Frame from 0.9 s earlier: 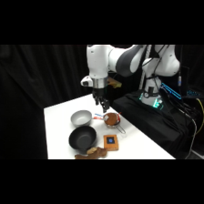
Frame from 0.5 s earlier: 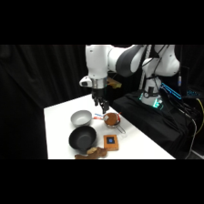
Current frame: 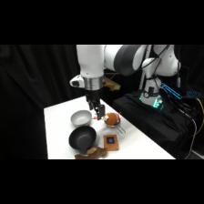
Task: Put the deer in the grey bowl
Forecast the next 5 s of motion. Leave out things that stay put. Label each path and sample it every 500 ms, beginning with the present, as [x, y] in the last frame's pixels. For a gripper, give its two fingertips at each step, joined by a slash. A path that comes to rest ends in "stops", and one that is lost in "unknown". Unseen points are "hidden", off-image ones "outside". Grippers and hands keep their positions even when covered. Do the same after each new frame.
brown plush deer: [91, 155] [91, 155] [91, 155] [91, 155] [91, 155] [91, 155] [91, 155] [91, 155] [91, 155] [91, 155] [84, 153]
black robot gripper: [91, 110]/[99, 120] [89, 125]/[96, 137] [87, 138]/[94, 152] [89, 146]/[97, 161] [90, 152]/[96, 167] [90, 154]/[96, 169] [90, 155]/[96, 170] [88, 154]/[94, 167] [89, 154]/[93, 166] [90, 158]/[92, 162] [85, 155]/[88, 159]

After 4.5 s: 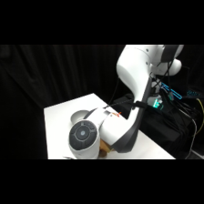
brown plush deer: [91, 155] [84, 153] [77, 151] [69, 147] [62, 128] [64, 115] [69, 108] [73, 108] [78, 112] [80, 113] [81, 115]
black robot gripper: [90, 158]/[92, 162] [85, 155]/[87, 159] [80, 152]/[83, 156] [74, 146]/[76, 151] [65, 125]/[67, 129] [66, 113]/[68, 116] [70, 107]/[72, 109] [74, 107]/[76, 110] [78, 110]/[80, 113] [81, 112]/[83, 114] [80, 111]/[83, 115]

